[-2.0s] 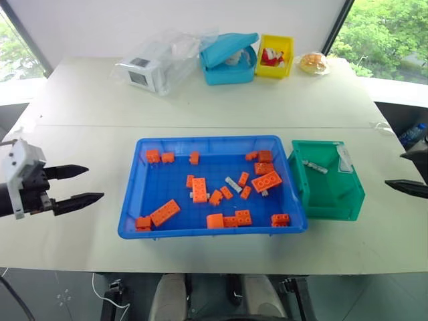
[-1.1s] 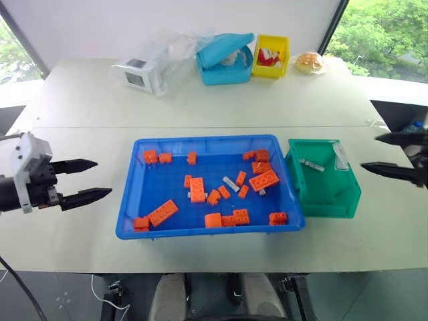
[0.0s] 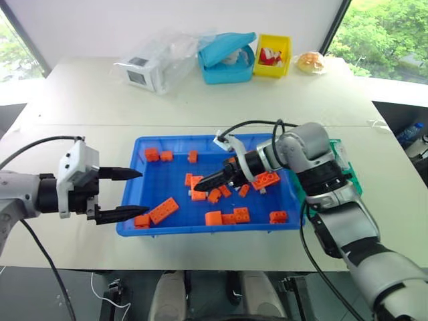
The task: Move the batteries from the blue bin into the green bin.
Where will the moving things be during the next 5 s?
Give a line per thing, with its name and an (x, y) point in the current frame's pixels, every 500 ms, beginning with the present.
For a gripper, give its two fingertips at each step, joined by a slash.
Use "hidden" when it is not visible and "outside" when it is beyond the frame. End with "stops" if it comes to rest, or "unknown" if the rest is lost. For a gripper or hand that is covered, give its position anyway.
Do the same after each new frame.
grey battery: (198, 195) (198, 195) (202, 188) (210, 180) (212, 176) (213, 176) (239, 177) (300, 176) hidden hidden hidden
long orange brick: (198, 189) (197, 189) (184, 188) (162, 186) (152, 191) (151, 193) stops
long orange brick: (265, 180) (262, 179) (261, 180) (258, 181) (258, 182) (257, 182) (257, 182) (256, 181) (256, 181) (258, 182) (260, 184)
left gripper: (143, 175)/(150, 209) (146, 172)/(154, 205) (147, 168)/(155, 202) (149, 166)/(158, 200) (153, 164)/(163, 198) (160, 163)/(169, 196) (169, 160)/(175, 193) (180, 158)/(184, 191) stops
right gripper: (199, 181)/(193, 189) (192, 177)/(188, 184) (180, 176)/(176, 183) (163, 170)/(159, 176) (169, 169)/(166, 176) (198, 168)/(196, 178) (240, 163)/(233, 173) (309, 146)/(292, 155) (279, 142)/(265, 155) (234, 165)/(225, 180) (228, 172)/(224, 179)

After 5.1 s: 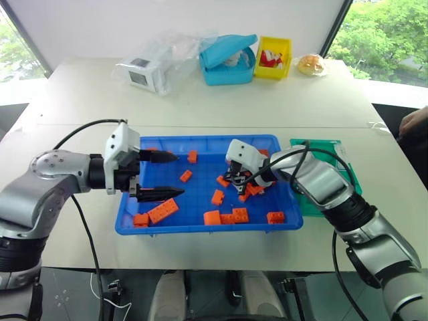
grey battery: (235, 183) (237, 185) (235, 183) (236, 180) (242, 174) (292, 186) (323, 195) hidden hidden hidden (323, 195)
grey battery: (258, 186) (258, 186) hidden (258, 186) (258, 186) (258, 186) (258, 186) (256, 186) (254, 186) (250, 185) (248, 183)
long orange brick: (261, 184) (260, 184) (259, 181) (259, 181) (259, 182) (258, 181) (258, 181) (256, 182) (253, 183) (242, 181) (231, 181)
left gripper: (179, 158)/(185, 191) (178, 156)/(184, 189) (179, 153)/(185, 186) (179, 152)/(185, 184) (180, 152)/(186, 184) (188, 154)/(192, 186) (192, 155)/(196, 188) (192, 155)/(195, 188) (191, 156)/(195, 189) (191, 152)/(195, 185) (191, 151)/(195, 184)
right gripper: (227, 174)/(223, 179) (232, 165)/(227, 179) (239, 171)/(238, 191) (231, 172)/(232, 184) (237, 164)/(235, 172) (281, 152)/(272, 163) (290, 155)/(279, 163) (267, 163)/(260, 170) (245, 171)/(242, 176) (233, 170)/(232, 174) (228, 169)/(226, 174)

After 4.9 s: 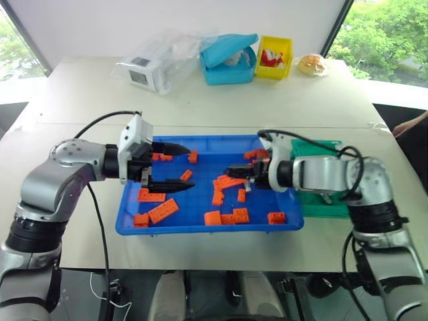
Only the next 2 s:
grey battery: (247, 183) (248, 182) (249, 181) (251, 173) (255, 154)
long orange brick: (231, 181) (231, 181) (230, 181) (227, 182) (217, 186)
small orange brick: (217, 186) (217, 186) (217, 186) (212, 187) (201, 191)
right gripper: (227, 169)/(225, 173) (235, 171)/(230, 178) (243, 174)/(235, 183) (248, 169)/(242, 178) (253, 153)/(251, 159)

